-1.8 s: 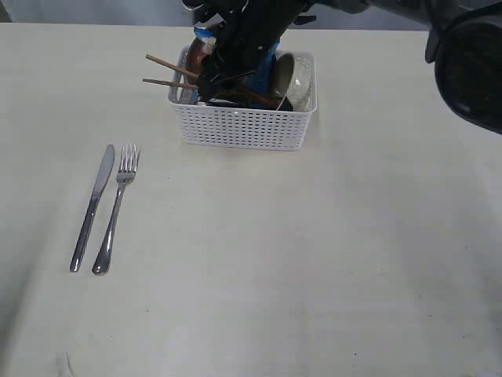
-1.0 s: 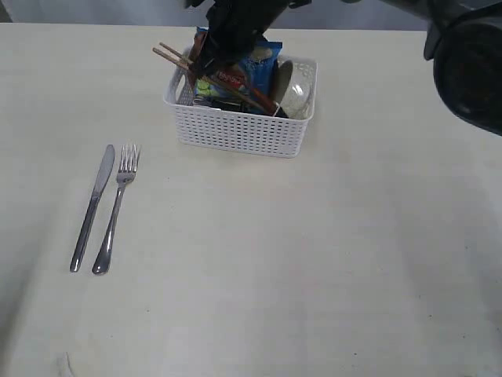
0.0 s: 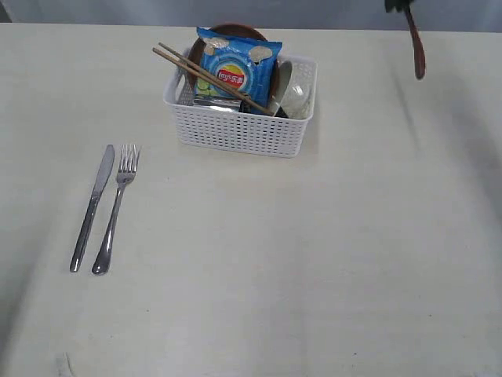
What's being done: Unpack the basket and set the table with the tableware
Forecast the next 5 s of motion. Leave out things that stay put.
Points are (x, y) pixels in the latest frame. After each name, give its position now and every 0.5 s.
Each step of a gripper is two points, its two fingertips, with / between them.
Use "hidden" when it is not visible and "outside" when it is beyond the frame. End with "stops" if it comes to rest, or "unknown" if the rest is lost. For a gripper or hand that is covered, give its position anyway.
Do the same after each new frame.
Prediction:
dark red wooden spoon: (413, 27) (402, 93) (393, 146) stops
black robot gripper: (399, 10)/(406, 9) (387, 65)/(408, 64) (369, 77)/(402, 75) (231, 35)/(255, 26) (188, 60)/(212, 55) (204, 48)/(231, 50) (227, 24)/(257, 32) (215, 43)/(248, 50) (206, 55)/(241, 58) (184, 49)/(216, 50) (177, 80)/(195, 83)

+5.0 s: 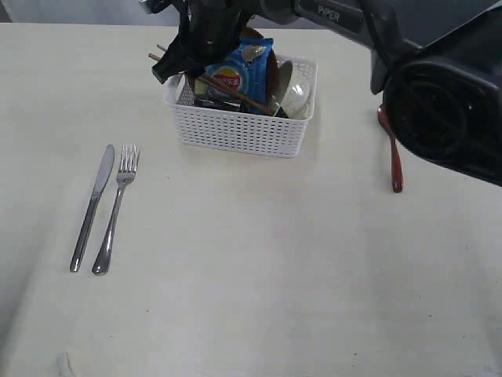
wooden chopstick: (217, 81) (217, 81) (222, 49) (224, 44) (244, 57) (269, 72) (350, 74) (437, 137) (435, 161) stops
wooden chopstick: (213, 85) (214, 84) (221, 52) (225, 48) (245, 61) (269, 76) (348, 78) (433, 140) (431, 163) (421, 164) (419, 163)
black robot gripper: (177, 80)/(195, 83) (185, 81)/(194, 86) (185, 26)/(193, 27) (188, 18)/(195, 16) (204, 32)/(212, 31) (225, 48)/(233, 49) (308, 44)/(317, 42) (415, 104)/(428, 101) (420, 136)/(433, 134) (410, 128)/(435, 129) (334, 58)/(363, 61)

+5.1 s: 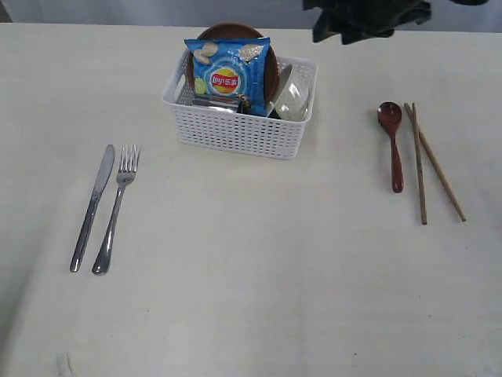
white bowl: (288, 96) (288, 95) (288, 95) (294, 78) (309, 38) (318, 22) (327, 7) (284, 27) (219, 156) (188, 237) (186, 242)
blue chip bag: (228, 77) (228, 78) (228, 78) (226, 72) (222, 54) (236, 67) (249, 80) (255, 85) stops
brown round plate: (232, 67) (232, 67) (232, 67) (235, 58) (242, 37) (225, 41) (208, 45) (202, 46) stops
steel cup: (216, 113) (216, 114) (216, 115) (224, 115) (242, 115) stops
white plastic basket: (240, 106) (241, 107) (241, 107) (249, 106) (269, 101) stops
black robot gripper: (315, 42)/(344, 44) (307, 53)/(327, 54) (298, 65)/(310, 65) (293, 72)/(300, 71) outside outside outside outside (207, 174)/(213, 177) (200, 184)/(206, 187) (211, 153)/(217, 158)

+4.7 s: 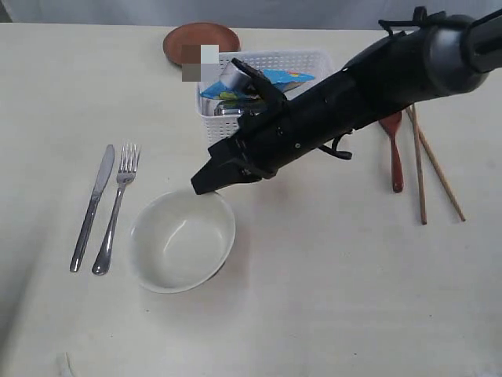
dark red wooden spoon: (393, 146) (393, 146) (393, 146) (393, 146) (393, 146) (393, 146) (393, 146) (387, 133) (366, 107) (261, 210) (241, 258)
white bowl: (183, 240) (188, 242) (193, 245) stops
black robot gripper: (195, 191)/(202, 194) (222, 127)/(227, 135) (248, 64)/(252, 76) (294, 53)/(304, 63) (369, 119)/(396, 119) (381, 139)/(409, 138) (378, 155)/(402, 153) (382, 144)/(391, 142) (362, 122)/(374, 119) (262, 226)/(273, 221) (243, 268)/(258, 262)

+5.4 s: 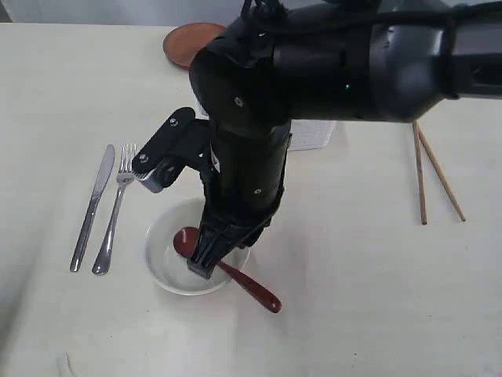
wooden chopstick: (435, 163) (435, 163) (435, 163) (435, 163) (435, 163) (433, 162) (429, 161) (422, 160) stops
wooden chopstick: (419, 163) (419, 163) (419, 163) (419, 163) (419, 163) (417, 163) (411, 162) stops
blue chip bag: hidden (255, 85) (255, 85) (262, 75) (297, 26) (352, 19) (403, 68) (423, 89) stops
steel cup: hidden (242, 115) (242, 115) (242, 115) (242, 114) (241, 109) (240, 99) (240, 95) (240, 95) (240, 95) (231, 94)
black robot gripper: (224, 256)/(249, 246) (306, 54)/(318, 52) (271, 72)/(288, 72) (256, 110)/(271, 108) outside outside (429, 22)/(469, 37) outside (248, 67)/(283, 75) (241, 77)/(275, 87) (240, 77)/(253, 80)

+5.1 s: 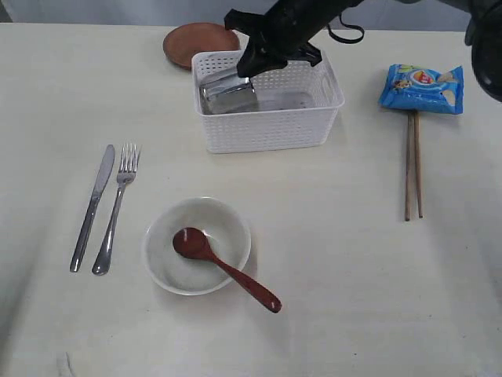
steel cup: (229, 93) (242, 56) (221, 64) (167, 90) (131, 90) (136, 101) (133, 107) (132, 106) (127, 104) (119, 104) (118, 104)
black robot gripper: (240, 76)/(248, 77) (235, 34)/(243, 35) (203, 52)/(213, 50) (146, 87)/(155, 81) (110, 90)/(118, 85) (117, 103)/(125, 98) (115, 111)/(124, 104) (114, 110)/(123, 104) (108, 109)/(128, 101) (103, 92)/(122, 85) (101, 71)/(116, 62)

